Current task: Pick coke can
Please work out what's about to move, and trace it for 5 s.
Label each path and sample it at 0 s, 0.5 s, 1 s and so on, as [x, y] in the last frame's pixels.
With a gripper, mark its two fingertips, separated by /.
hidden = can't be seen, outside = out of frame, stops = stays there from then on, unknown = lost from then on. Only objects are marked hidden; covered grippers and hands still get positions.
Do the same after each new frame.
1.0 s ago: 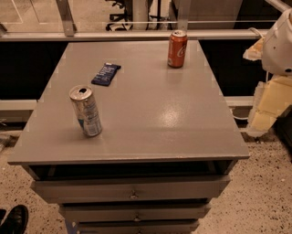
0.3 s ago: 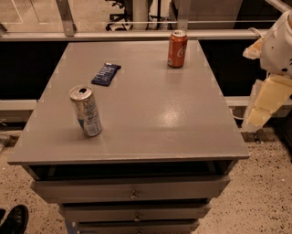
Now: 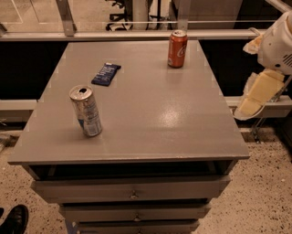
red coke can: [177, 49] [177, 49] [177, 49] [177, 49] [177, 49] [177, 49] [177, 49] [177, 49] [176, 49] [169, 51] [169, 48]
robot gripper: [238, 116]/[244, 49] [219, 99]/[234, 43] [198, 87]/[219, 43] [186, 81]/[213, 42] [183, 79]/[211, 42] [177, 68]/[207, 37] [172, 57]/[203, 31] [165, 55]/[194, 31] [160, 53]/[185, 35] [162, 51]/[173, 41] [162, 49]/[172, 40]

